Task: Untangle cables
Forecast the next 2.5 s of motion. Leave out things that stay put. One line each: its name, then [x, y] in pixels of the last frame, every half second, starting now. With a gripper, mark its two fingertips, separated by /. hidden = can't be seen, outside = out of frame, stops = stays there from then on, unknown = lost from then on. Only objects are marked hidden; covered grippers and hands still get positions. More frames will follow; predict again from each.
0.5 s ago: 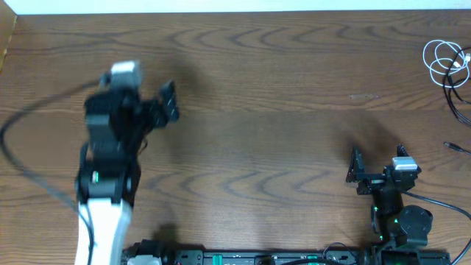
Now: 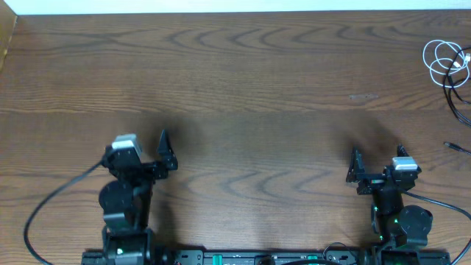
robot's left gripper: [126, 137]/[165, 133] [118, 149]/[157, 142] [121, 155]/[159, 147] stops

